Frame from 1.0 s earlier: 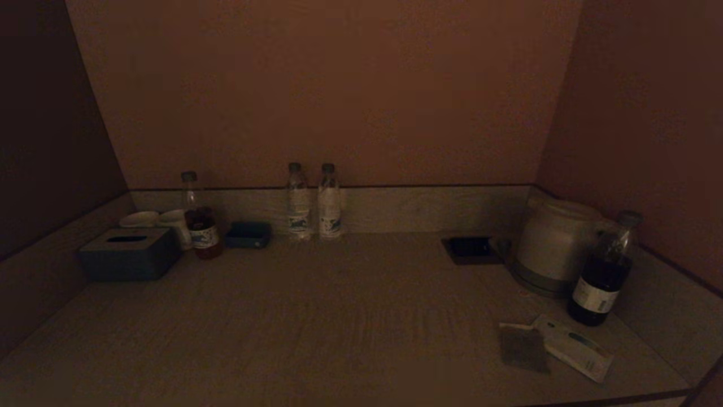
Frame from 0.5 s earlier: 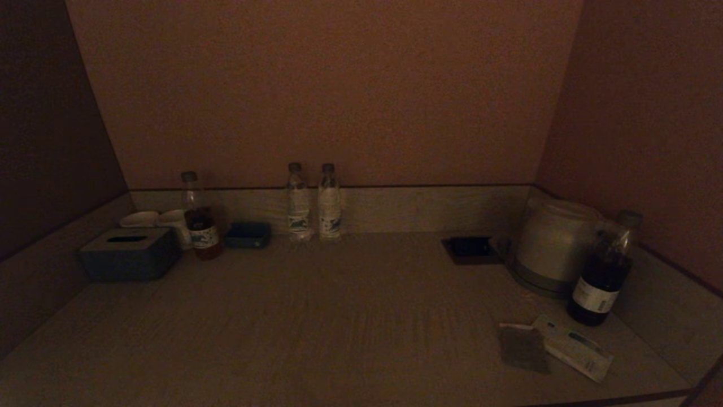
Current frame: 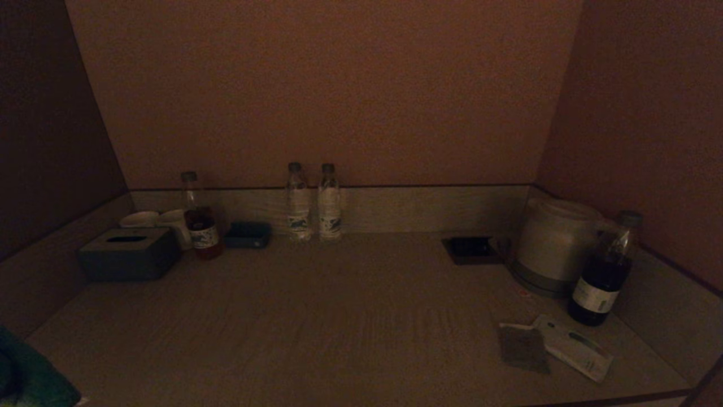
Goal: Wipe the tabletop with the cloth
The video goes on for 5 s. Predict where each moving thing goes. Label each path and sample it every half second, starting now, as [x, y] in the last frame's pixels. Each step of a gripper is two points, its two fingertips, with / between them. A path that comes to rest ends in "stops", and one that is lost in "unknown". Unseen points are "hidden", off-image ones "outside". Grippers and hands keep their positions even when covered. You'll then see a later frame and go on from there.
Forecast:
teal cloth: [23, 378] [45, 317] [66, 305] [69, 317] [78, 318] stops
robot's left gripper: outside [19, 243]/[21, 242] [48, 248]/[50, 247] [50, 264]/[55, 262] [32, 281]/[76, 266] [10, 272]/[71, 245] [16, 231]/[45, 214] outside outside outside outside

